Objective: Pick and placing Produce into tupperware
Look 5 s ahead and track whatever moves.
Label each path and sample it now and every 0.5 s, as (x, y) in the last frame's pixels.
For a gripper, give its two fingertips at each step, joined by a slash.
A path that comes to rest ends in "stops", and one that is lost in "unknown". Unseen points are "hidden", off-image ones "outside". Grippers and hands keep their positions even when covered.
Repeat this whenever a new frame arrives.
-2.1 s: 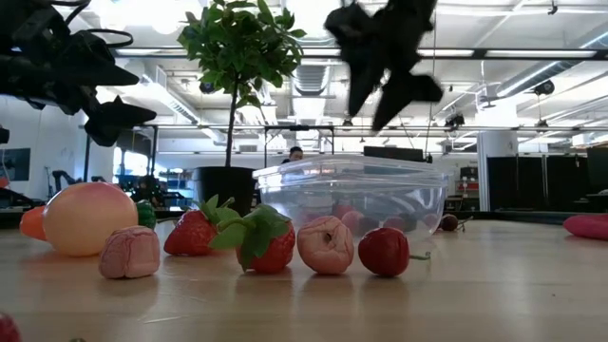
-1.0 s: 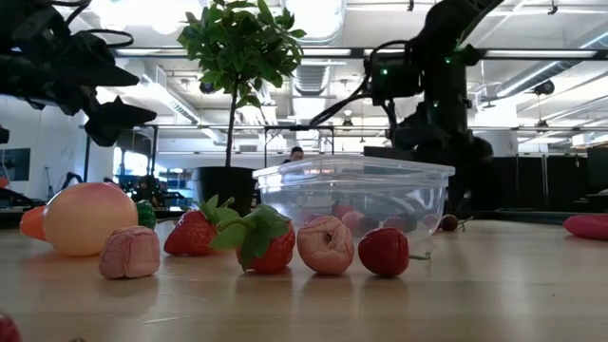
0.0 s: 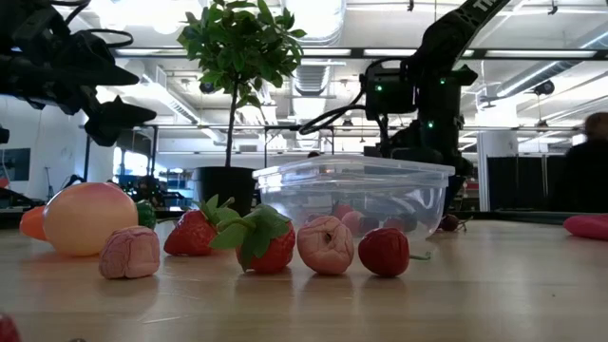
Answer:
small red fruit: hidden (440, 221) (391, 145) (356, 138) (346, 198) (346, 213) stops
dark cherry: hidden (454, 222) (454, 222) (454, 222) (454, 222) (454, 222) (454, 222) (455, 222) (448, 208) (404, 151) (367, 139)
robot's right gripper: (429, 223)/(438, 220) (437, 221)/(441, 220) (392, 143)/(397, 148) (343, 113)/(348, 125) (367, 124)/(379, 133) (439, 177)/(454, 178) (447, 216)/(460, 215) (454, 223)/(463, 222) (457, 224)/(461, 223) (390, 117)/(394, 123) (366, 141)/(375, 151)

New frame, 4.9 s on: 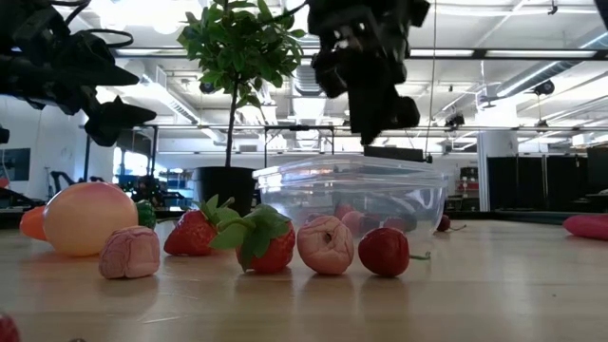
dark cherry: (443, 223) (443, 223) (443, 223) (443, 223) (442, 223) (441, 224) (440, 224) (435, 200) (430, 177) (404, 193) (373, 220)
robot's right gripper: (361, 132)/(368, 142) (388, 118)/(390, 117) (436, 153)/(431, 151) (440, 201)/(432, 194) (445, 222)/(437, 213) (442, 228)/(435, 219) (440, 228)/(434, 219) (439, 232)/(437, 227) (435, 210)/(435, 207) (352, 100)/(356, 108) (316, 133)/(328, 147)

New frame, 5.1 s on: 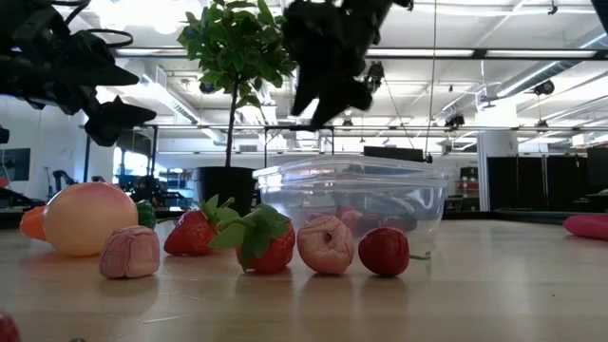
red cherry with green stem: (384, 252) (384, 252) (384, 252) (384, 252) (384, 252) (394, 255) (406, 253) (394, 239) (352, 105) (320, 224) (320, 224)
robot's right gripper: (301, 118)/(314, 132) (336, 72)/(345, 88) (430, 88)/(416, 101) (443, 138)/(407, 152) (426, 168)/(384, 175) (408, 274)/(368, 254) (405, 280)/(375, 259) (390, 256)/(378, 247) (344, 112)/(353, 115) (343, 95)/(345, 110) (364, 123)/(351, 137)

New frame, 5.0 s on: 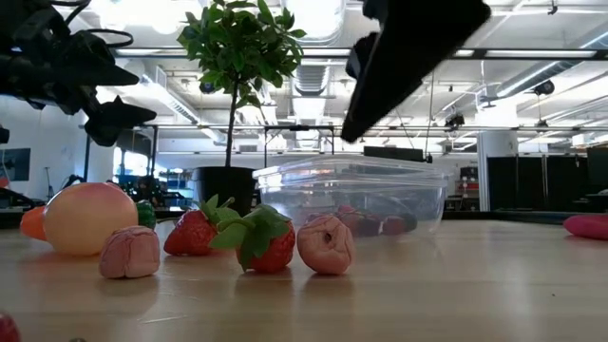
wrinkled pink round fruit: (325, 245) (325, 245) (327, 246) (328, 247) (326, 233) (347, 209) (382, 207) (390, 208) stops
robot's right gripper: (364, 123)/(351, 137) (351, 210)/(333, 204) (343, 244)/(326, 229) (330, 263)/(318, 241) (328, 261)/(320, 246) (322, 74)/(327, 74) (346, 157)/(360, 161) (362, 113)/(348, 126) outside/(332, 34) outside outside

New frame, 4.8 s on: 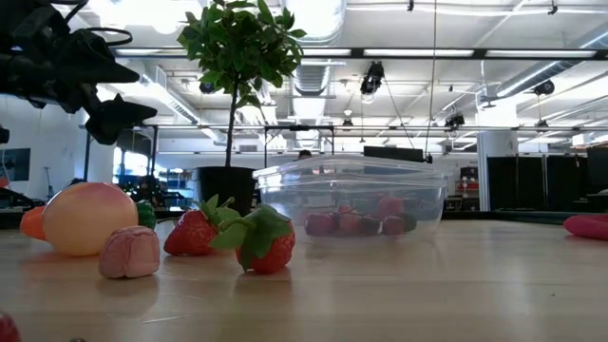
robot's right gripper: outside outside (266, 39)/(285, 63) (300, 91)/(321, 102) (312, 175)/(333, 178) (298, 186)/(325, 189) (295, 203)/(324, 205) (296, 221)/(322, 221) (299, 220)/(315, 220) (297, 202)/(311, 203) (346, 110)/(360, 116)

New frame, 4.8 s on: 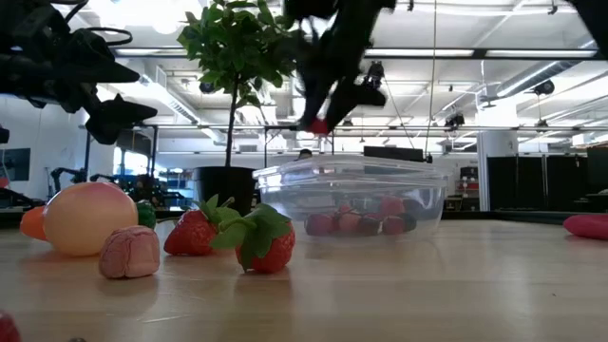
small red fruit: (317, 126) (337, 158) (357, 189) (373, 215) stops
robot's left gripper: (153, 115)/(137, 86) (154, 114)/(137, 85) (154, 115)/(137, 85) (147, 123)/(146, 79) (148, 119)/(147, 75) (148, 120)/(147, 76) (151, 121)/(151, 79) (157, 105)/(152, 63) (163, 53)/(146, 8) (151, 38)/outside (117, 75)/(72, 31)
robot's right gripper: (310, 131)/(323, 137) (346, 129)/(367, 135) (334, 124)/(370, 131) (304, 75)/(333, 96) outside/(319, 45) outside/(393, 6) (456, 28)/(445, 66) (489, 34)/(471, 72) (487, 78)/(472, 112) (494, 61)/(473, 97) (490, 76)/(472, 110)

